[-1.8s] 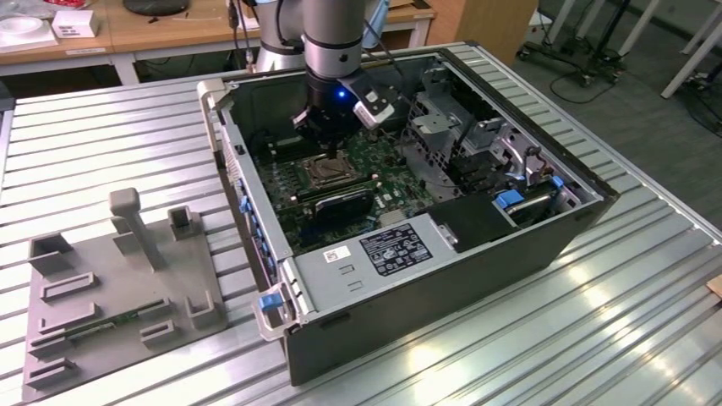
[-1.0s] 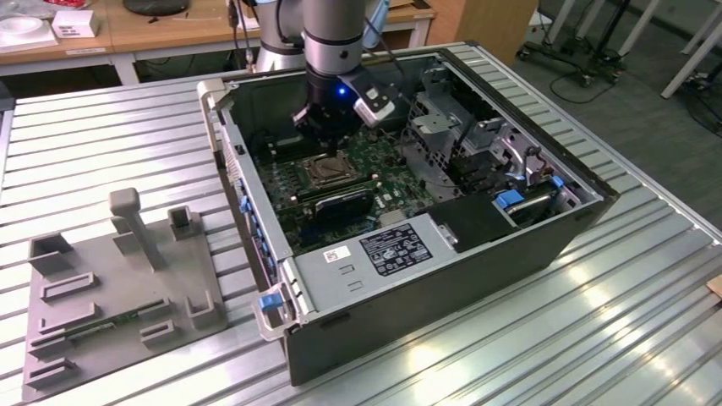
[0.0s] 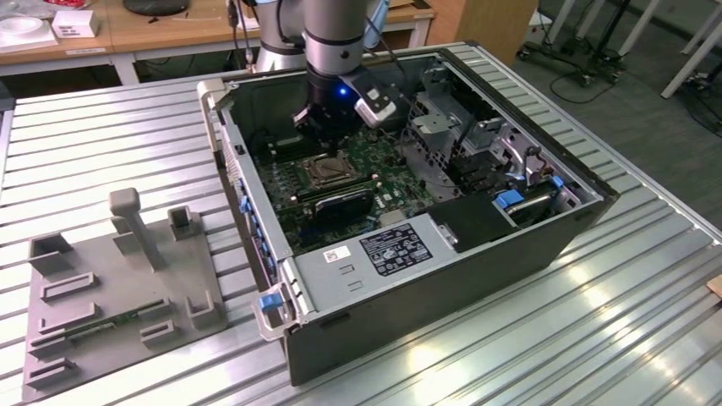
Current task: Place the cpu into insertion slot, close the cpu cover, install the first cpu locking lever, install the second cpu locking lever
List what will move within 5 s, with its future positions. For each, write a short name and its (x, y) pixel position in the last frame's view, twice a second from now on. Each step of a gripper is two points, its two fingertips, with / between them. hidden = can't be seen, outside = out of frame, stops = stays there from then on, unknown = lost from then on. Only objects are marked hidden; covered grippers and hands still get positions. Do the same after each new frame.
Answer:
gripper: (333, 157)/(333, 157) (335, 159)/(334, 159) (336, 162)/(336, 162) (337, 164)/(337, 164) (338, 166)/(338, 166) (339, 167)/(339, 167) stops

